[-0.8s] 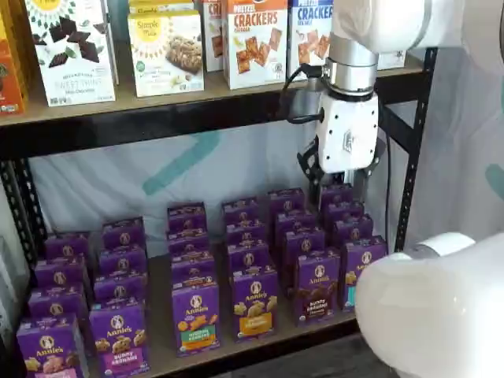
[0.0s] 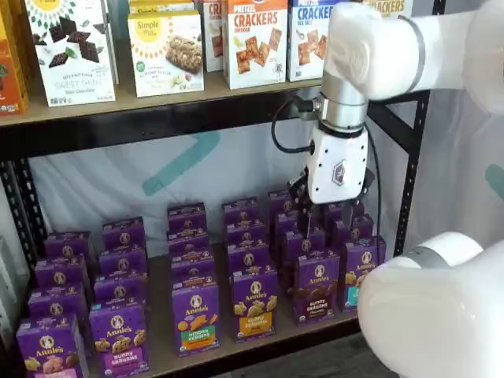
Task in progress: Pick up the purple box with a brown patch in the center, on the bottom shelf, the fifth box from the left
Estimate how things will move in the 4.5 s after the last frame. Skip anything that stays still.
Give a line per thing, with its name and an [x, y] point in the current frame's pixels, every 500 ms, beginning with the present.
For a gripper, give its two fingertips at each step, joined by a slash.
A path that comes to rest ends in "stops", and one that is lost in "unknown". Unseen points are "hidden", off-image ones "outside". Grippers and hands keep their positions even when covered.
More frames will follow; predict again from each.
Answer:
white robot gripper with black fingers: [304, 238]/[349, 231] [290, 261]/[333, 253] [287, 270]/[327, 262] [287, 276]/[324, 267] [287, 281]/[321, 272] [289, 272]/[323, 264] [292, 265]/[325, 258] [295, 263]/[326, 256] [297, 260]/[328, 253] [299, 258]/[330, 251]

